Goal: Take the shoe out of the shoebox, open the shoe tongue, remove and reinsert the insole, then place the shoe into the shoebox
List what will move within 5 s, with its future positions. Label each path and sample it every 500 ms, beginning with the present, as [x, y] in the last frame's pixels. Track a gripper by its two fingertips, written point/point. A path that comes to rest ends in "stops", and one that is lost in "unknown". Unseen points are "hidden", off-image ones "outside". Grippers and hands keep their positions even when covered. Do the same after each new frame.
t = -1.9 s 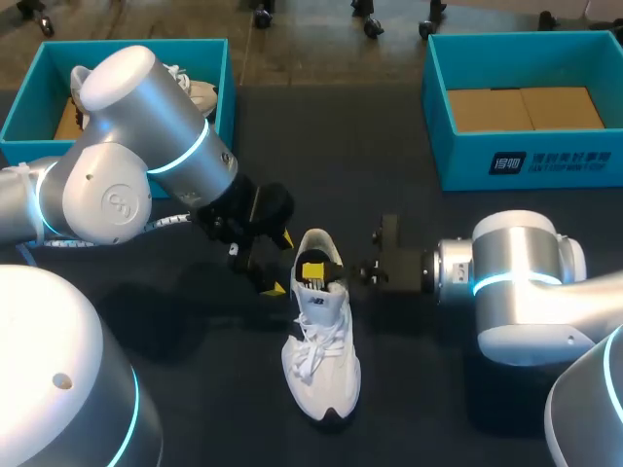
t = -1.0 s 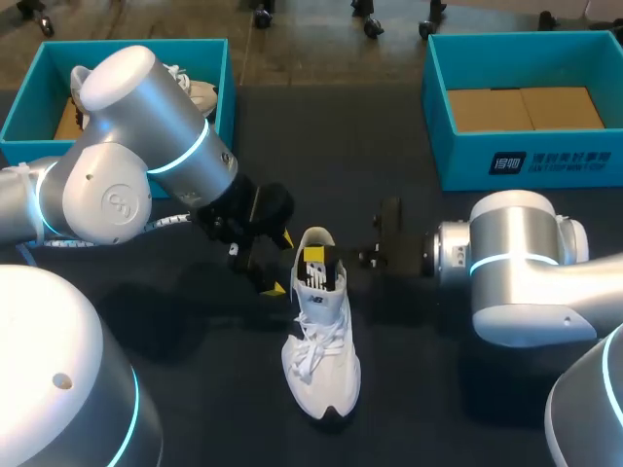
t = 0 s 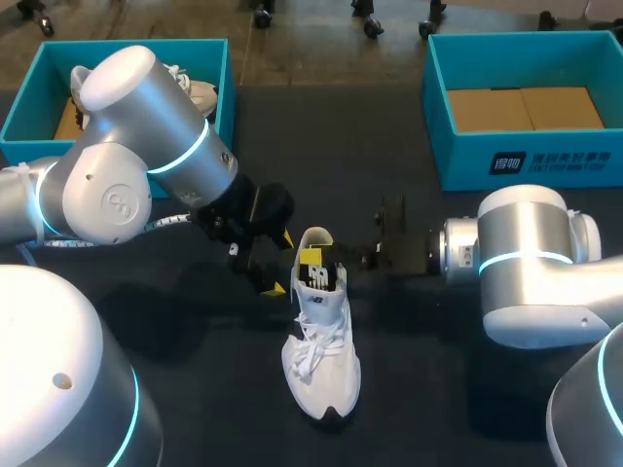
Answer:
robot's left gripper: [287, 251]/[280, 291] [287, 251]/[280, 291] [278, 245]/[267, 285] [235, 218]/[222, 256] [210, 199]/[199, 238] [170, 150]/[157, 187] [145, 115]/[125, 147] [140, 103]/[109, 135] [122, 86]/[73, 108] stops
robot's right gripper: [300, 258]/[309, 253] [319, 244]/[328, 240] [349, 224]/[356, 226] [368, 205]/[375, 215] [357, 190]/[376, 202] [349, 181]/[359, 184] [332, 190]/[332, 191] [318, 198]/[318, 198] [299, 228]/[299, 228] [305, 243]/[305, 243] [304, 260]/[304, 260]

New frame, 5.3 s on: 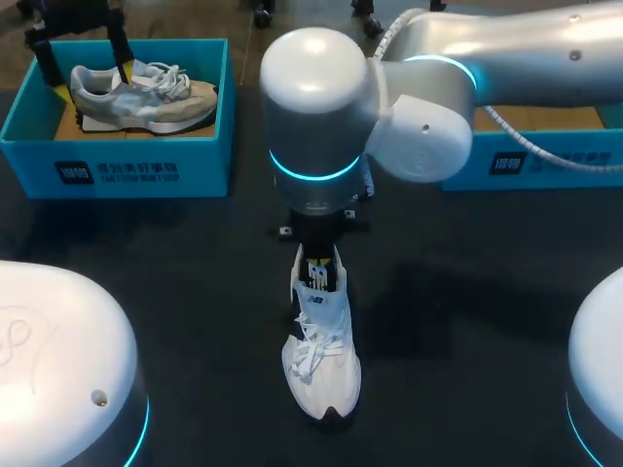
robot's right gripper: [318, 263]/[318, 263] [336, 274]/[336, 274] [333, 276]/[333, 276] [328, 280]/[328, 280] [331, 278]/[331, 278] [325, 288]/[325, 288] [332, 280]/[332, 280] [327, 295]/[327, 295] [325, 283]/[325, 283] [315, 296]/[315, 296] [307, 290]/[307, 290]

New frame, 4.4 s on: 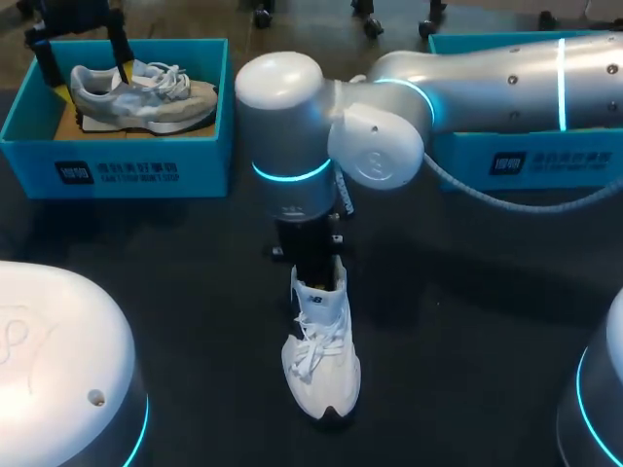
robot's right gripper: [315, 293]/[315, 293] [306, 292]/[306, 292] [318, 286]/[328, 286] [293, 296]/[335, 296] [282, 297]/[338, 295] [286, 303]/[343, 304] [293, 319]/[353, 323] [295, 341]/[347, 343] [307, 321]/[330, 321] [311, 305]/[330, 304] [309, 297]/[323, 295]

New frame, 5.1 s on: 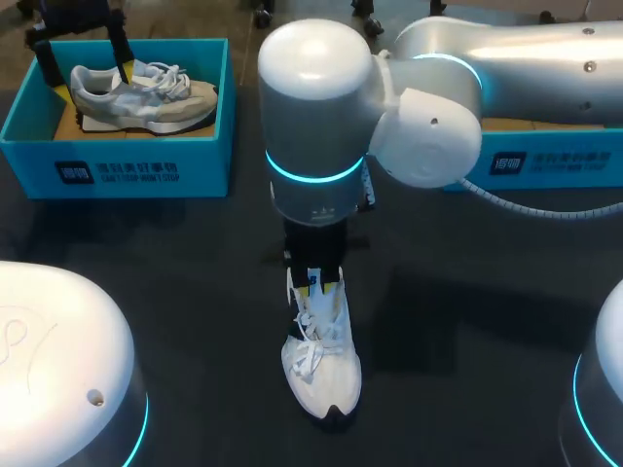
white sneaker: [320, 329] [320, 329] [320, 329] [320, 329] [320, 329] [320, 329] [320, 329] [320, 329] [320, 327] [325, 305] [348, 250]
robot's right gripper: [308, 293]/[321, 291] [313, 285]/[325, 282] [309, 245]/[332, 229] [308, 254]/[328, 215] [307, 249]/[312, 201] [313, 248]/[310, 203] [313, 257]/[309, 215] [317, 265]/[316, 226] [314, 258]/[313, 243] [322, 238]/[322, 233] [347, 168]/[348, 162]

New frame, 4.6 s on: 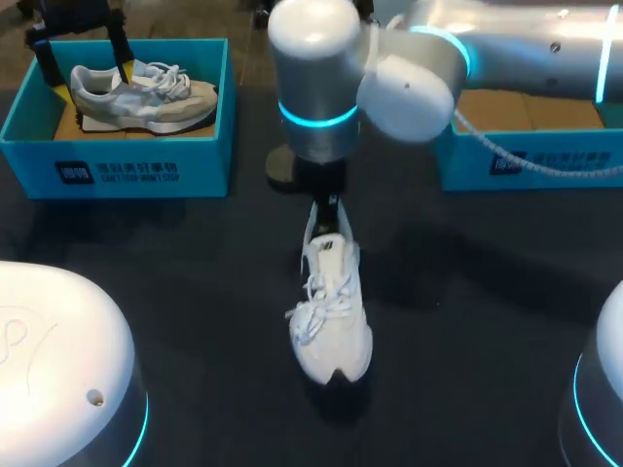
white sneaker: [331, 293] [352, 239] [365, 204] [414, 162] [472, 118] [531, 75] [539, 54] [576, 49] [602, 45] [588, 42] [570, 42]
robot's right gripper: [329, 226]/[329, 220] [351, 164]/[351, 157] [361, 144]/[361, 138] [422, 62]/[421, 56] [441, 43]/[441, 37] [512, 3]/outside outside outside outside [621, 2]/outside outside

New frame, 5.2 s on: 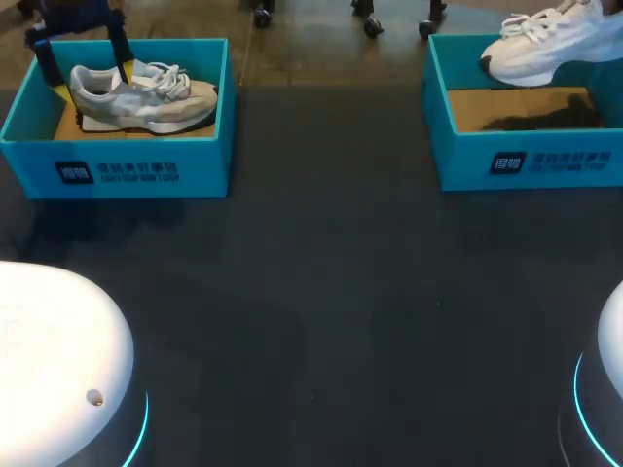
white sneaker: [563, 43] [552, 42] [546, 59] [543, 70] [539, 81] [538, 91] [542, 105] [542, 111] [539, 119] [540, 126] [539, 131]
robot's right gripper: outside outside outside [621, 63]/outside [614, 68]/[621, 67] [613, 81]/[620, 79] [619, 99]/outside [617, 106]/outside [611, 119]/[618, 118] [614, 129]/[621, 128] [607, 137]/[614, 136]

